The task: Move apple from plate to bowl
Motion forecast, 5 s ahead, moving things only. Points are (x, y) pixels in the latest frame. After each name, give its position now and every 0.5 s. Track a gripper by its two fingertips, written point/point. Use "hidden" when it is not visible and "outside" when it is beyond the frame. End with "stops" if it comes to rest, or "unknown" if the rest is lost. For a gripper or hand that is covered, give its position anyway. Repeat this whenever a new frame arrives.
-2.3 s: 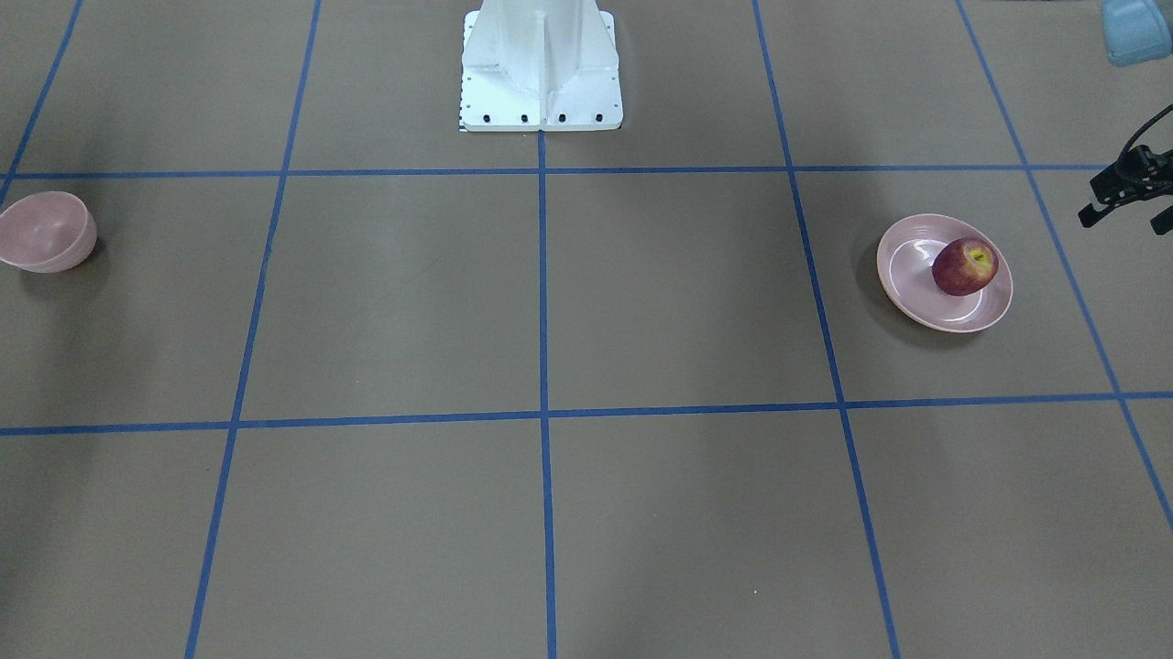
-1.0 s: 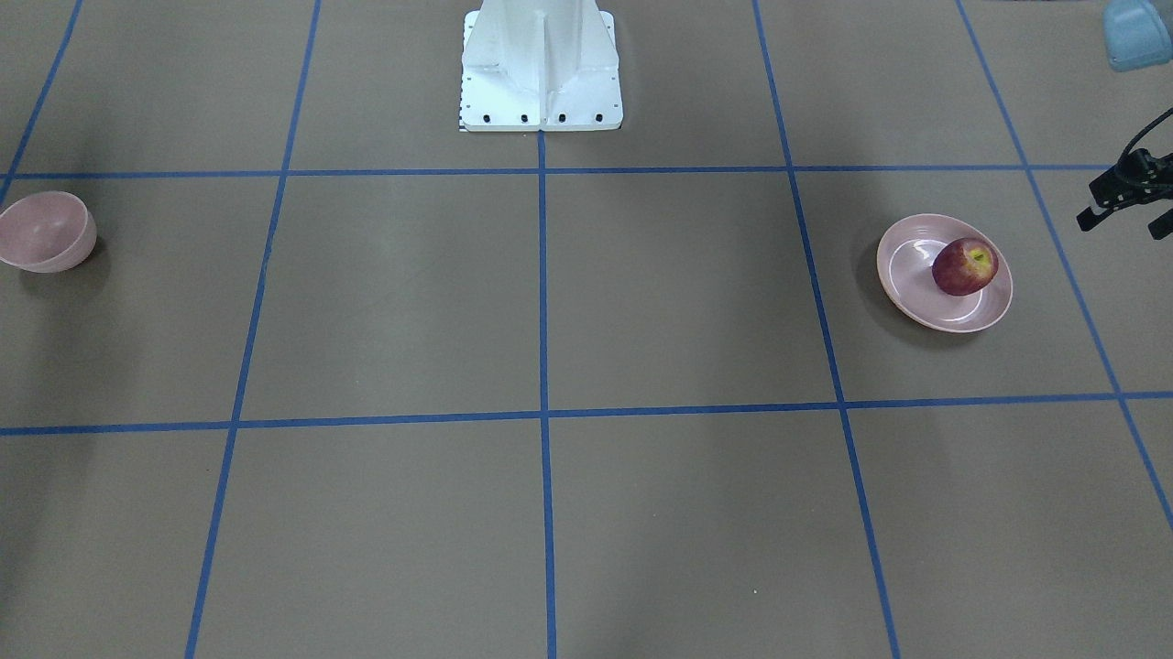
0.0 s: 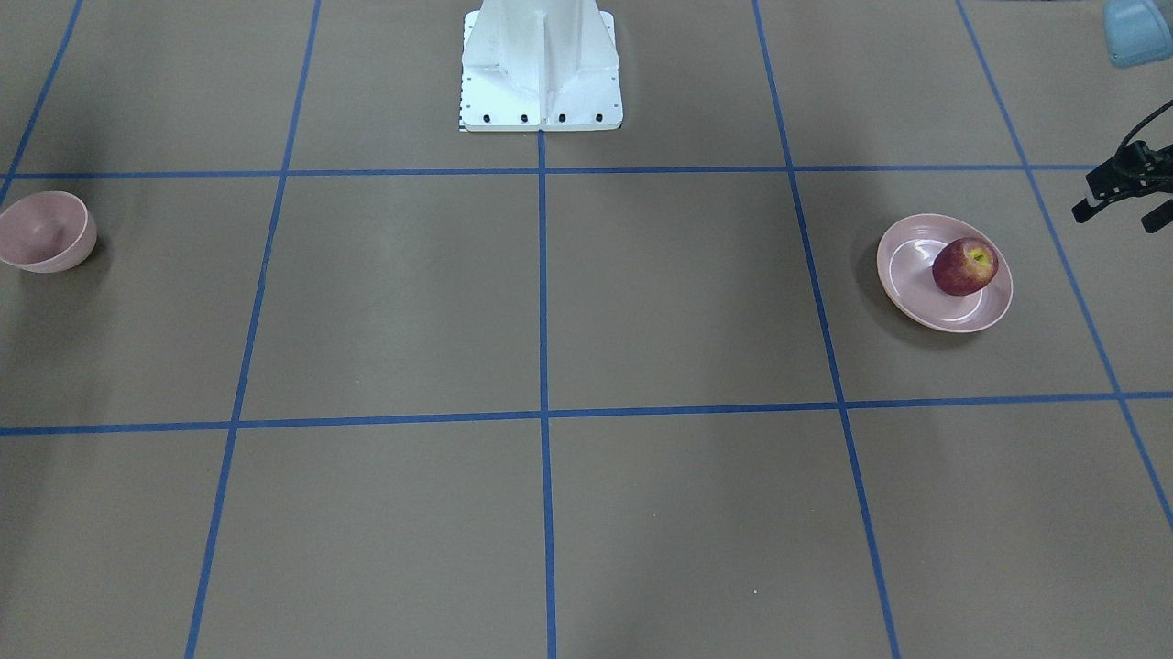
small pink bowl: (46, 231) (46, 231) (46, 231) (46, 231) (47, 231) (57, 239) (81, 261) (118, 284) (277, 327) (436, 370) (490, 376)
robot's right gripper: outside outside outside (25, 222)/outside (54, 225)/outside (41, 235)/(35, 237) (47, 240)/(45, 241) (97, 296)/(94, 297) (262, 344)/(259, 344) (412, 378)/(409, 378) (483, 389)/(480, 389)

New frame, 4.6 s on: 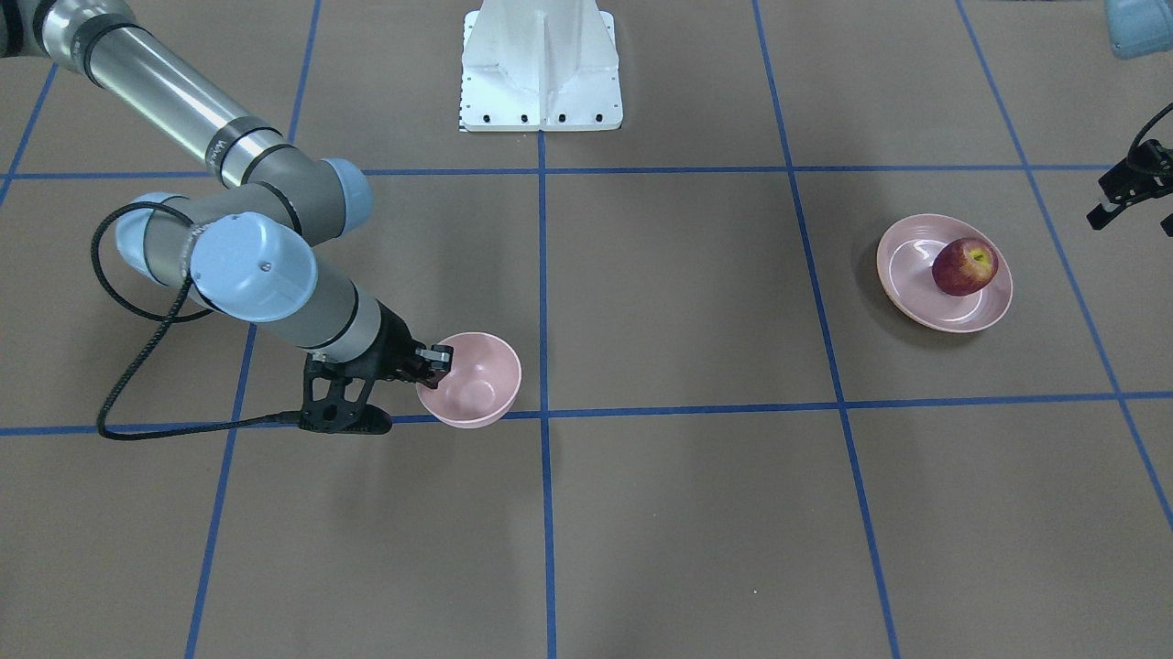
small pink bowl: (469, 379) (495, 375) (522, 371) (531, 370) stops
red apple: (964, 265) (964, 265) (964, 265) (964, 265) (964, 265) (964, 265) (965, 266) (966, 267) (968, 267) (896, 263) (819, 259)
robot's left gripper: (1163, 232)/(1094, 225) (1161, 231)/(1092, 224) (1160, 231)/(1092, 223) (1160, 230)/(1091, 223) (1146, 237)/(1080, 232) (1044, 248)/(982, 246) (1010, 255)/(954, 253) (997, 261)/(943, 259) (992, 263)/(941, 261) (973, 257)/(929, 253) (925, 242)/(877, 237)
robot's right gripper: (435, 383)/(431, 383) (491, 385)/(487, 385) (497, 368)/(493, 368) (517, 361)/(494, 359) (445, 356)/(393, 351) (289, 344)/(227, 346) (263, 349)/(201, 351) (250, 354)/(187, 354) (143, 348)/(78, 350) (65, 331)/outside outside

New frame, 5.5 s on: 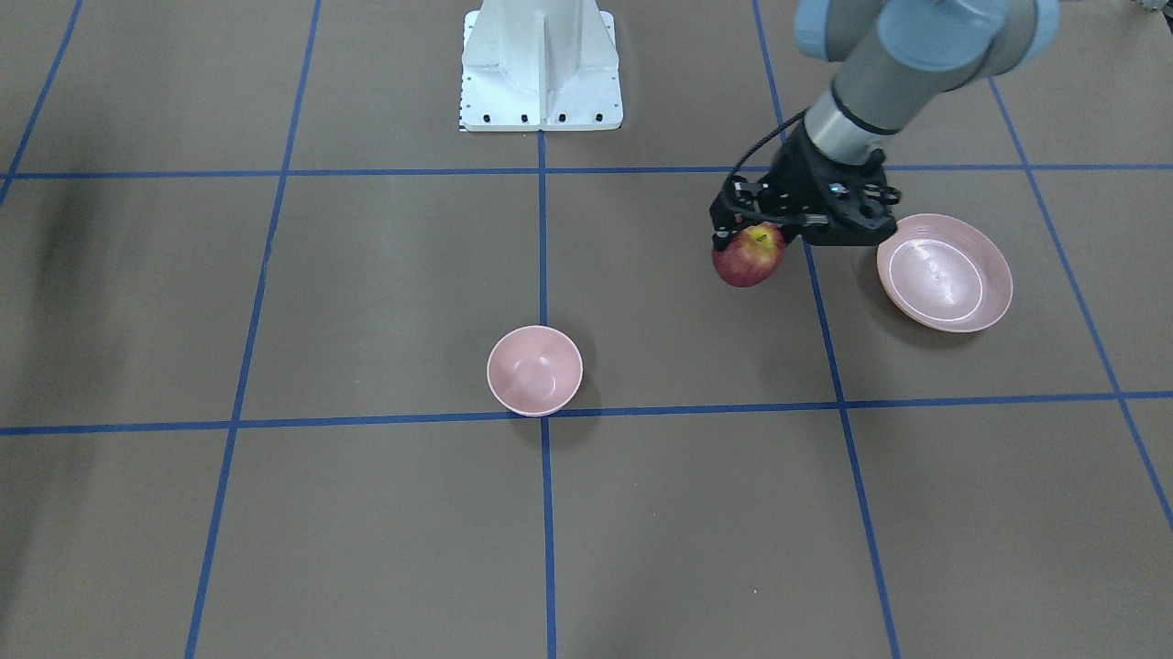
red apple: (748, 254) (651, 296) (554, 337) (526, 356) (528, 366) stops
robot's left gripper: (777, 246)/(723, 245) (610, 284)/(550, 294) (551, 321)/(493, 333) (554, 340)/(497, 353) (555, 343)/(500, 355) (556, 338)/(493, 352) (573, 311)/(505, 324) (745, 267)/(674, 270) (1046, 286)/(961, 287) (1107, 252)/(1025, 254) (1121, 255)/(1042, 254)

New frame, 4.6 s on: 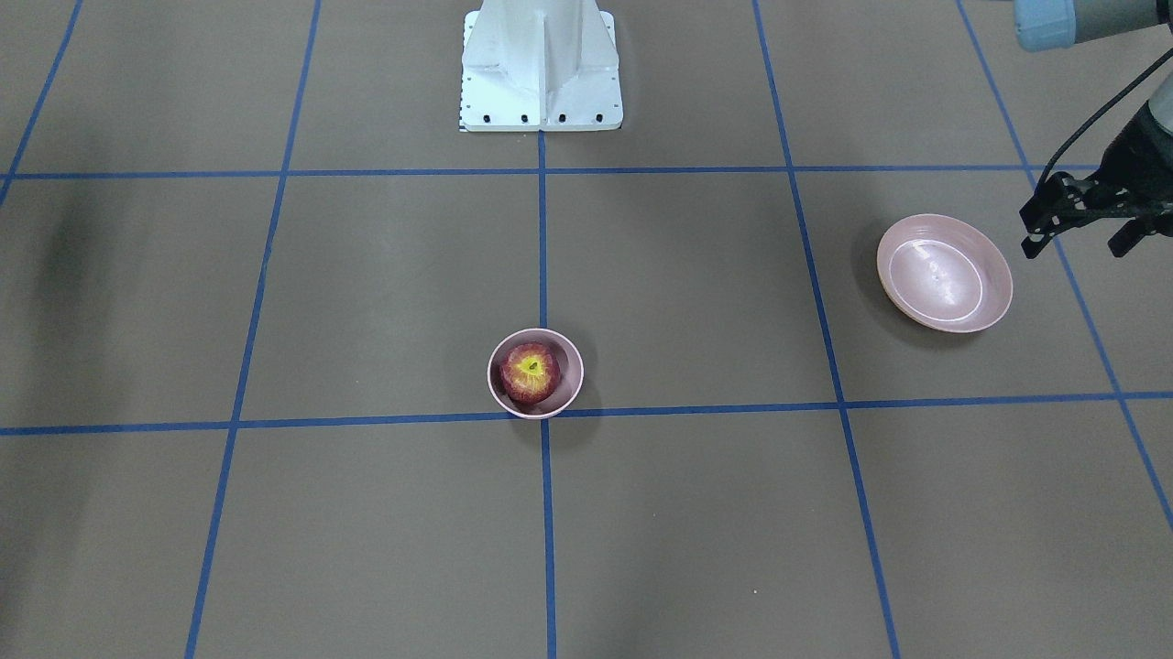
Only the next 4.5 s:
robot's left gripper: (1110, 252)/(1028, 253) (1124, 256)/(1044, 253) (1122, 251)/(1044, 250) (1114, 250)/(1035, 244) (1113, 247)/(1033, 238) (1113, 247)/(1034, 239) (1112, 237)/(1034, 229) stops

